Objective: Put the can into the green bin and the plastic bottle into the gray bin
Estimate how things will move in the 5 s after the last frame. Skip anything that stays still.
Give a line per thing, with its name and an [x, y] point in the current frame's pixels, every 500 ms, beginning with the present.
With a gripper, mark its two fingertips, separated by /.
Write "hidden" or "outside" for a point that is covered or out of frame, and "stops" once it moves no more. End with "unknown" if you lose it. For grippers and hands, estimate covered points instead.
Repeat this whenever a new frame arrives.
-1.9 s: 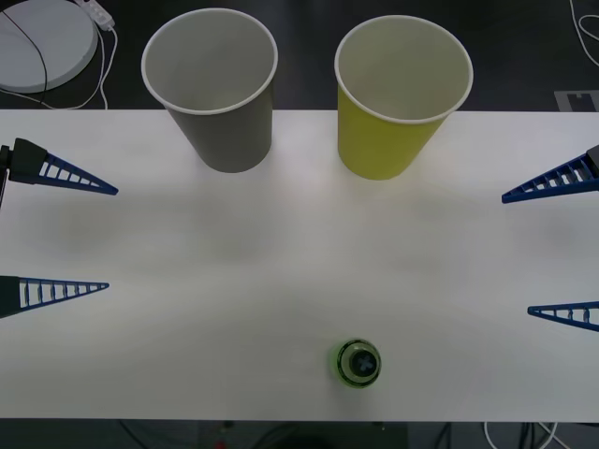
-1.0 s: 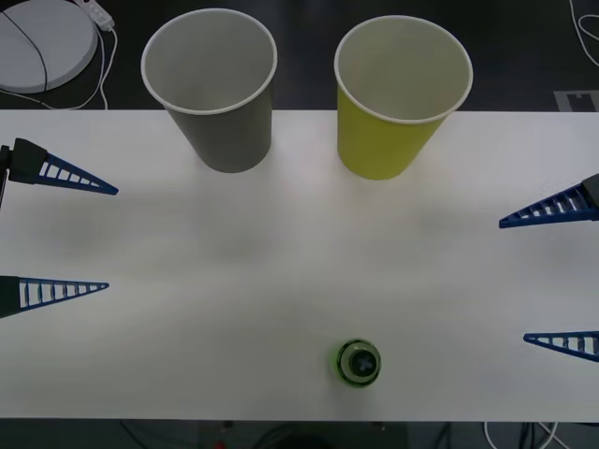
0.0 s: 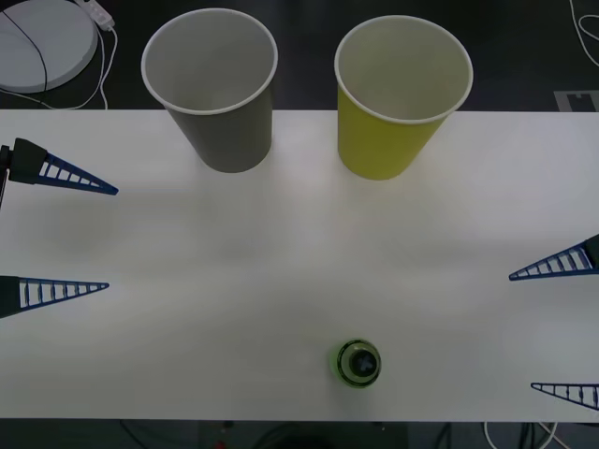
robot's right gripper: [537, 382]/[514, 280] [521, 392]/[503, 296] [503, 395]/[492, 305] [485, 406]/[478, 321] [456, 401]/[454, 321] [424, 408]/[424, 329] [403, 403]/[404, 325] [385, 403]/[388, 325] [361, 403]/[365, 327] [346, 402]/[351, 325] [341, 400]/[346, 324]

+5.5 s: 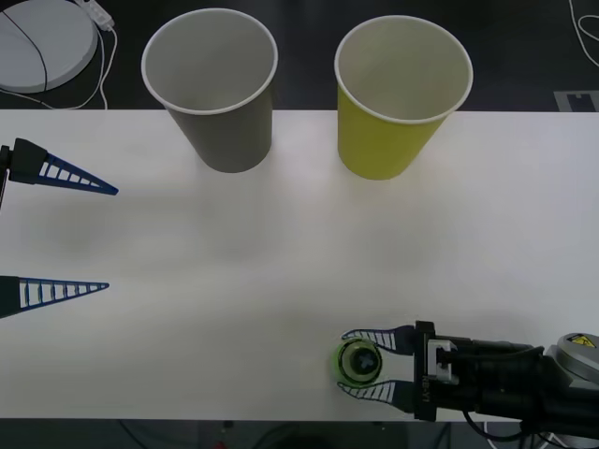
green plastic bottle with black cap: [357, 363] [360, 358] [366, 347] [378, 329] [392, 320] [404, 315] [407, 306] [401, 292] [392, 279] [386, 271] [380, 264]
robot's right gripper: [339, 378]/[342, 348] [340, 368]/[341, 353] [347, 358]/[349, 343] [359, 332]/[363, 317] [372, 323]/[376, 309] [389, 312]/[395, 298] [389, 303]/[397, 290] [380, 284]/[390, 272] [373, 269]/[384, 257] [363, 263]/[374, 252] [359, 251]/[371, 242]

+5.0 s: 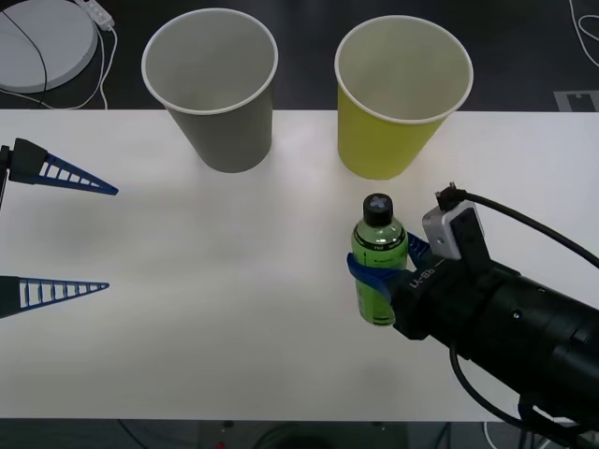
green plastic bottle with black cap: [380, 264] [362, 237] [343, 210] [314, 185] [290, 162] [284, 151] [277, 137] [271, 116] [264, 95] [244, 72] [235, 52]
robot's right gripper: [359, 251]/[371, 242] [340, 224]/[352, 216] [324, 198]/[337, 191] [291, 171]/[305, 163] [270, 151]/[284, 143] [263, 138]/[277, 130] [258, 127]/[273, 120] [249, 98]/[264, 92] [237, 70]/[254, 66] [221, 49]/[238, 45] [212, 30]/[229, 28]

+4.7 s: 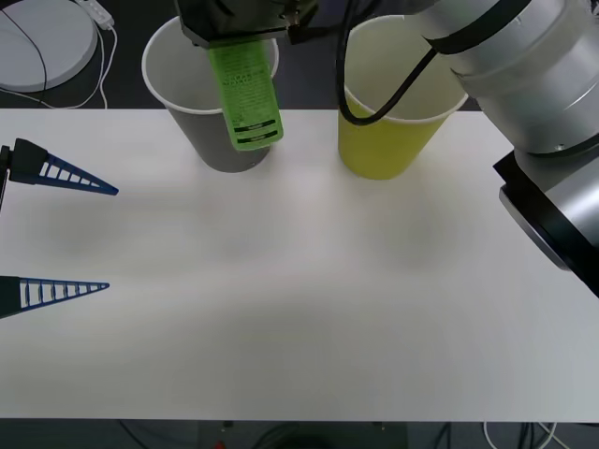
green plastic bottle with black cap: [238, 65] [233, 46] [223, 25] [215, 11] [209, 4] [205, 2] [216, 51] [223, 80] [222, 88] [222, 96] [222, 96]
robot's right gripper: [217, 40]/[234, 37] [211, 25]/[228, 23] [204, 3]/[221, 2] outside outside outside outside outside outside [157, 4]/outside [169, 20]/[252, 8]

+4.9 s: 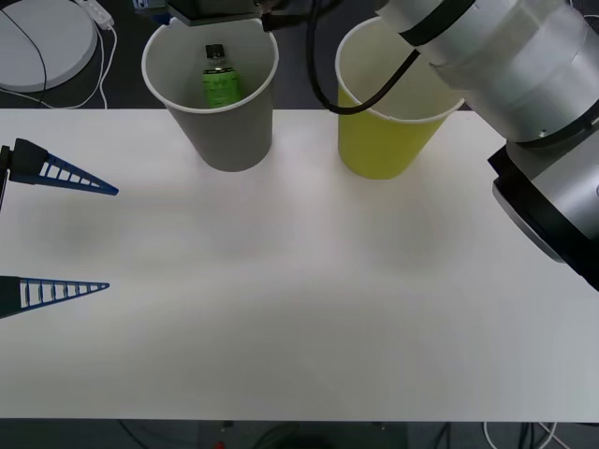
robot's right gripper: [167, 17]/[250, 7] [182, 36]/[264, 20] [186, 53]/[267, 33] [179, 67]/[256, 46] [197, 69]/[271, 44] [199, 81]/[273, 51] [196, 93]/[266, 58] [236, 139]/[286, 91] [314, 194]/[330, 132] [397, 222]/[392, 150] [467, 254]/[450, 173]

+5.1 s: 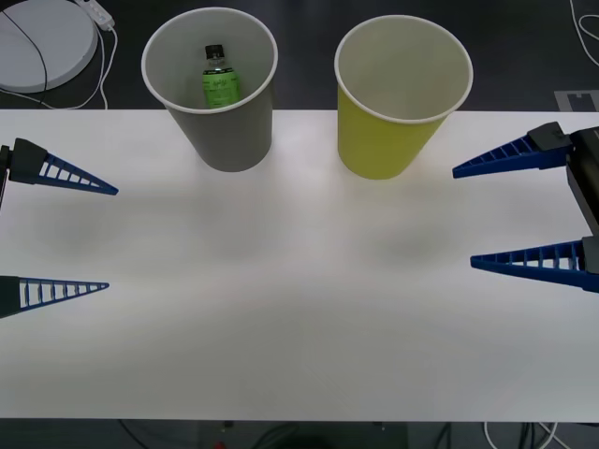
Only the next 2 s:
robot's right gripper: [476, 257]/[457, 175] [533, 288]/[502, 192] [575, 322]/[533, 213] [586, 322]/[544, 210] [577, 310]/[542, 202]

